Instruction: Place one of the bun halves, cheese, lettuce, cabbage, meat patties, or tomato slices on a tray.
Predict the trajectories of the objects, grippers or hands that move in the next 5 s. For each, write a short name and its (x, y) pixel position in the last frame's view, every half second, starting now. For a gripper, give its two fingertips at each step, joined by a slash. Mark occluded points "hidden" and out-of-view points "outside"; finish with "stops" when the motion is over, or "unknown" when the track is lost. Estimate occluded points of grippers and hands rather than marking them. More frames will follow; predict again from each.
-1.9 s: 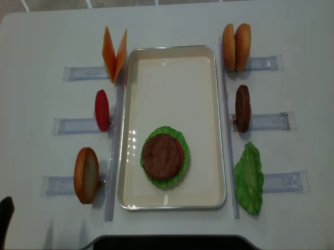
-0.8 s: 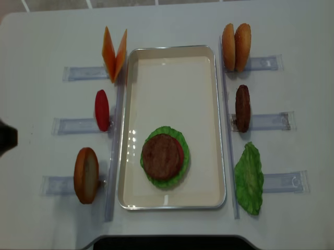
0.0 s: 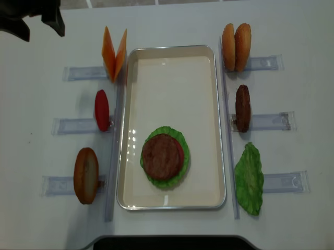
orange cheese slice: (121, 55) (121, 55) (121, 55) (121, 55) (121, 55) (121, 55) (121, 55) (121, 55) (123, 55) (134, 65) (145, 108)
robot's left gripper: (23, 31)/(61, 25) (38, 15)/(73, 9) (51, 12)/(83, 7) (62, 11)/(93, 8) (99, 16)/(132, 13) (127, 23)/(162, 22) (122, 39)/(155, 40) (119, 46)/(150, 49) (131, 47)/(133, 48) (144, 16)/(146, 16) (146, 82)/(148, 82)

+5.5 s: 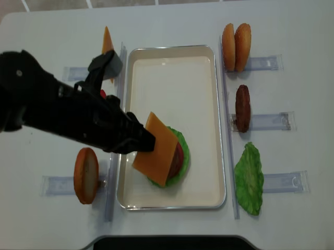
orange cheese slice: (156, 150) (150, 144) (157, 151) (155, 150) (155, 150) (155, 150) (154, 153) stops
robot's left gripper: (162, 133)/(163, 133) (152, 133)/(153, 133) (161, 140)/(162, 140) (157, 138)/(158, 138) (157, 138)/(158, 138) (156, 138)/(157, 139) (138, 130)/(159, 134) (123, 126)/(150, 131) (89, 85)/(118, 88) (16, 97)/(53, 100) (11, 117)/(50, 118)

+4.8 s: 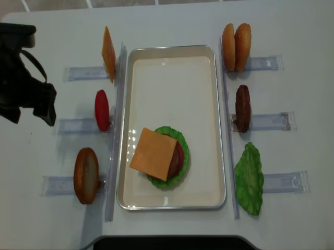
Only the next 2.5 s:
robot's left gripper: (11, 113)/(49, 114) (1, 155)/(42, 155) outside/(33, 180) outside/(13, 170) outside/(8, 171) outside/(8, 171)

